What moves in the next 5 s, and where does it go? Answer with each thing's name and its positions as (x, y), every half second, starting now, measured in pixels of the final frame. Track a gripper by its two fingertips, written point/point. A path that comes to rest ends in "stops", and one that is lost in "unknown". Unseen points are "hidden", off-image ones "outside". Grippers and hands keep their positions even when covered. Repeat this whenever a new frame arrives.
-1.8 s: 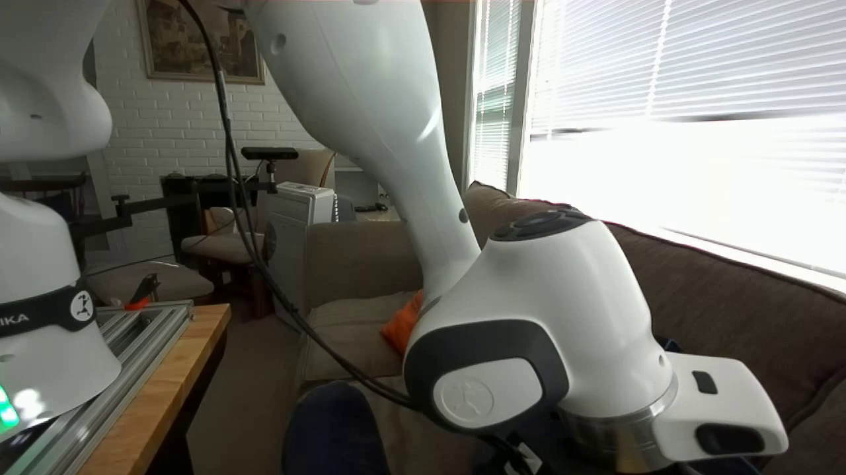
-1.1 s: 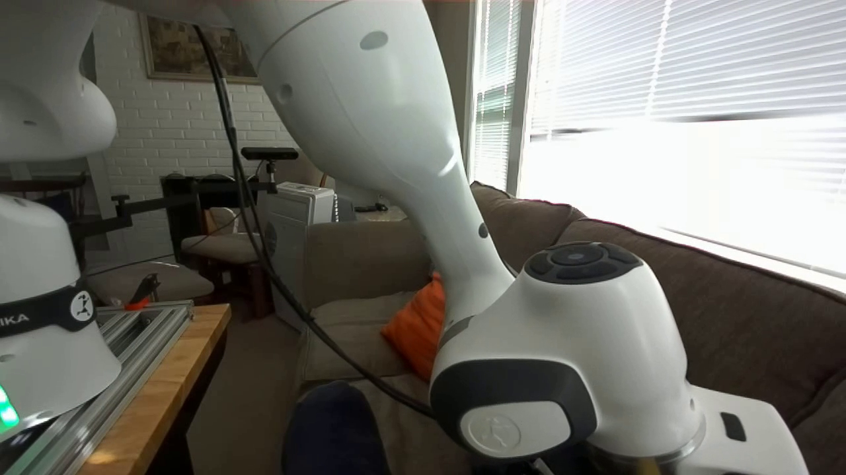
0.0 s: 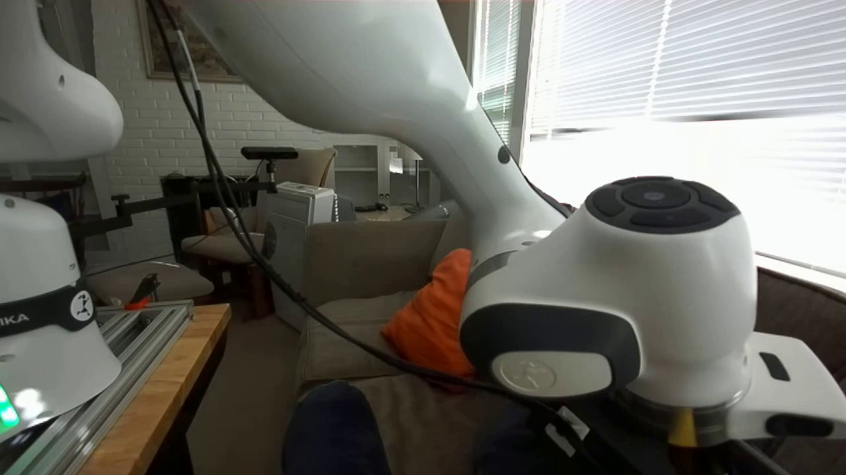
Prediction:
dark blue pillow: (595, 429) (617, 429) (654, 425) (694, 418) (739, 419) (771, 426) (788, 442) (801, 461) hidden hidden hidden
gripper: outside outside (726, 450)/(714, 447) (779, 393)/(765, 393) outside outside outside outside outside outside (832, 273)/(712, 286)

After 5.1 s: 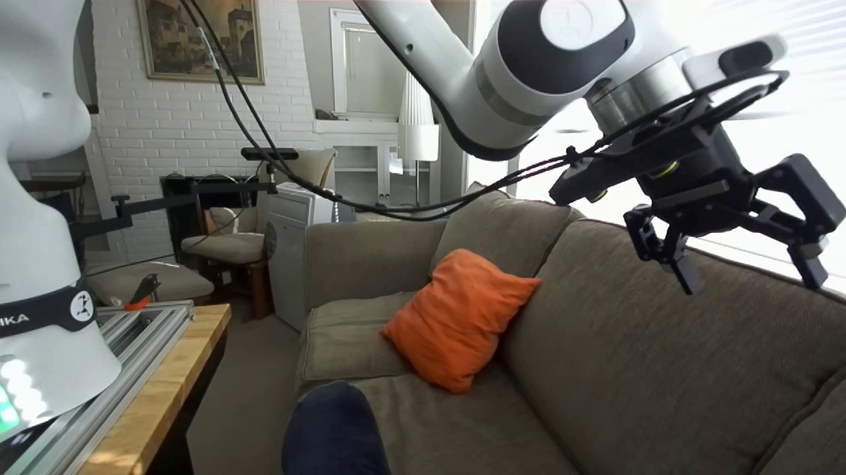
gripper: (815, 281)/(700, 289) (725, 353)/(631, 340) (666, 423)/(585, 394) (638, 444)/(564, 412) (609, 463)/(547, 425) outside/(508, 446) outside outside outside outside outside

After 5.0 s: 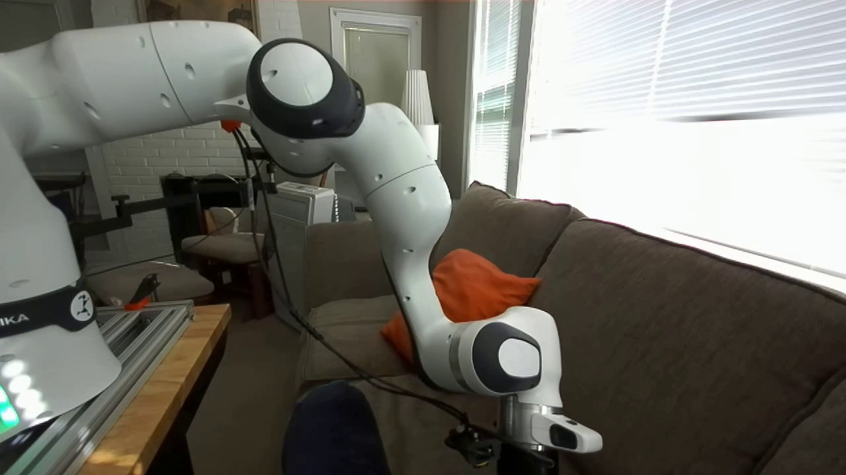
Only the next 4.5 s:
dark blue pillow: hidden hidden (715, 460) (749, 448) (737, 442) (665, 451) stops
dark blue pillow with teal piping: (334, 438) (334, 438) (337, 438) (356, 440) (381, 434) (402, 418) (400, 423) stops
yellow pillow: hidden hidden (607, 449) (618, 430) (627, 394) (628, 352) (590, 374) (541, 391) (531, 395) (531, 395)
gripper: outside outside (618, 447)/(617, 446) (635, 356)/(633, 355) (632, 277)/(630, 277) (609, 213)/(608, 214) (606, 213)/(598, 215) (618, 203)/(592, 209) (601, 213)/(570, 213) (576, 238)/(544, 230)

